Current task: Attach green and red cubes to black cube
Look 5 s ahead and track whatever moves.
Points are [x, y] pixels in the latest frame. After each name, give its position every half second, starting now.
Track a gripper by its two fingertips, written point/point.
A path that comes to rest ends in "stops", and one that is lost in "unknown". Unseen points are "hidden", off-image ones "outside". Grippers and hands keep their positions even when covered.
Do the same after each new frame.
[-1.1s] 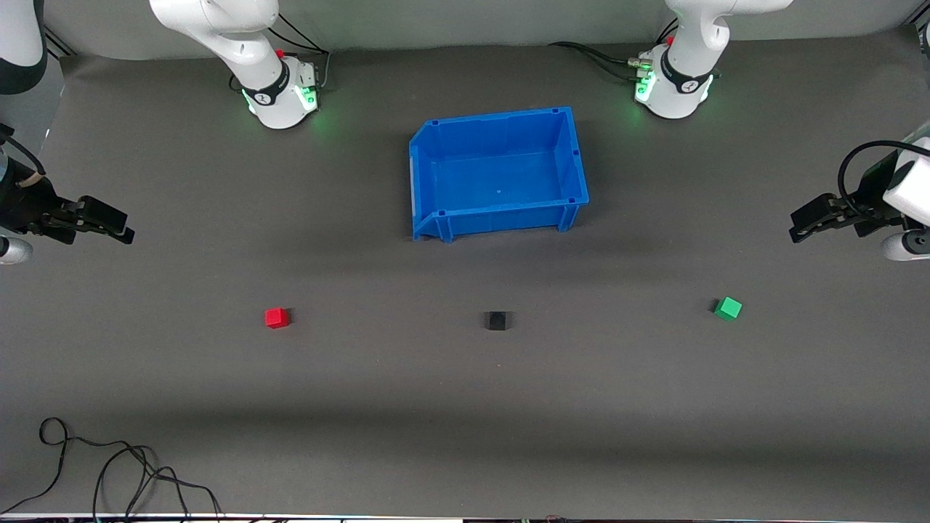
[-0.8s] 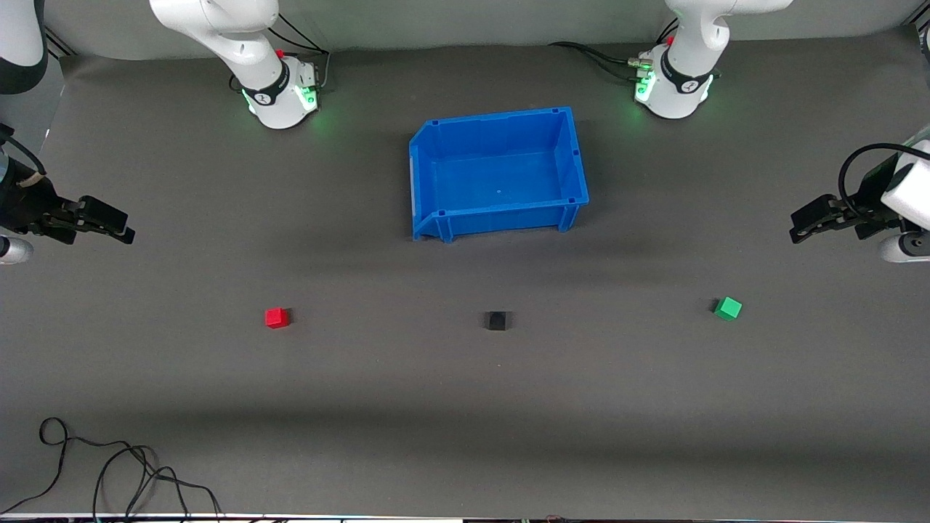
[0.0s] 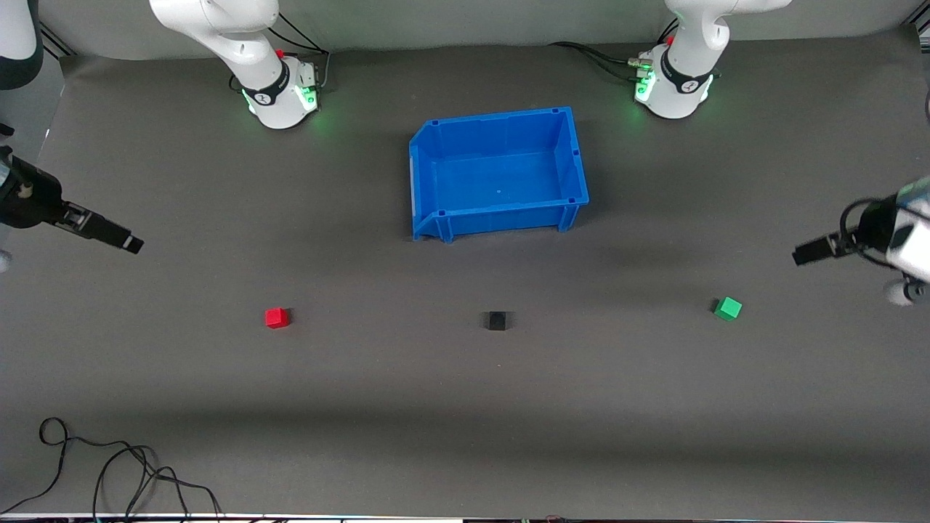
red cube: [276, 317] [276, 317] [276, 317] [276, 317] [276, 317] [276, 317] [276, 318] [279, 322] [331, 328] [409, 331] [461, 325]
green cube: [728, 308] [728, 308] [728, 308] [728, 308] [728, 308] [726, 313] [682, 321] [638, 325] [598, 322] [564, 317] [541, 318]
robot's left gripper: [798, 259]/[851, 245] [772, 310]/[805, 280] [747, 319]/[771, 290] [734, 318]/[747, 298] [734, 321]/[744, 303] [736, 323]/[743, 311] [694, 335]/[698, 319] [652, 336]/[653, 320] [608, 335]/[607, 319] [573, 325]/[572, 310] [549, 327]/[548, 312]
robot's right gripper: [96, 231]/[138, 247] [160, 226]/[167, 273] [206, 264]/[210, 311] [248, 291]/[250, 332] [261, 302]/[264, 338] [266, 303]/[269, 338] [273, 311]/[275, 330] [275, 317]/[277, 332] [318, 326]/[319, 343] [407, 325]/[407, 342] [462, 321]/[461, 337]

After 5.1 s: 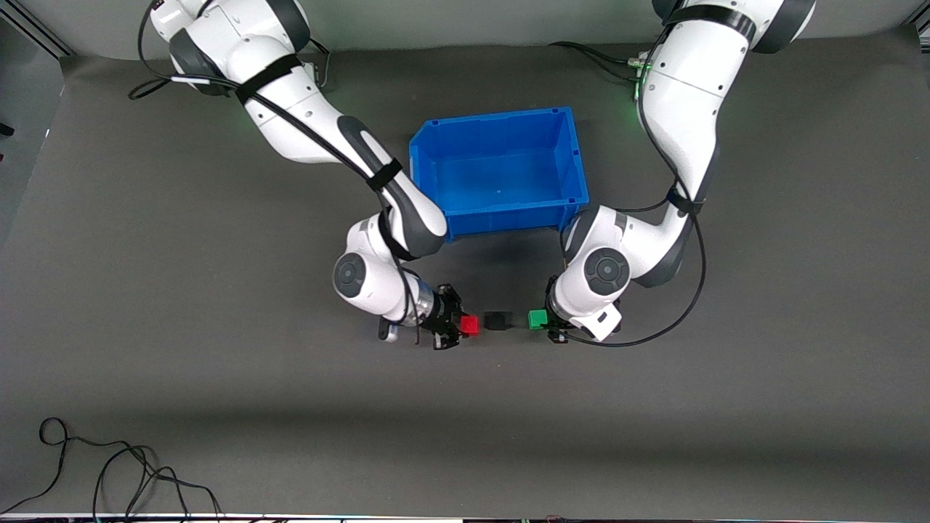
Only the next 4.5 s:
green cube: [538, 318] [523, 315] [517, 318] stops
robot's left gripper: [547, 326]/[546, 312] [531, 323]/[531, 308] [526, 327]/[525, 313] [527, 331]/[525, 309] [554, 350]/[553, 310] [630, 334]/[648, 292] [711, 296]/[750, 267] [778, 251]/[828, 235] [784, 243]/[843, 237] [794, 253]/[854, 251]
robot's right gripper: [465, 319]/[464, 336] [472, 317]/[471, 333] [478, 314]/[477, 330] [478, 313]/[477, 335] [464, 321]/[462, 359] [376, 328]/[385, 369] [213, 313]/[244, 344] [110, 290]/[158, 304] [73, 261]/[127, 262] [73, 259]/[127, 259]

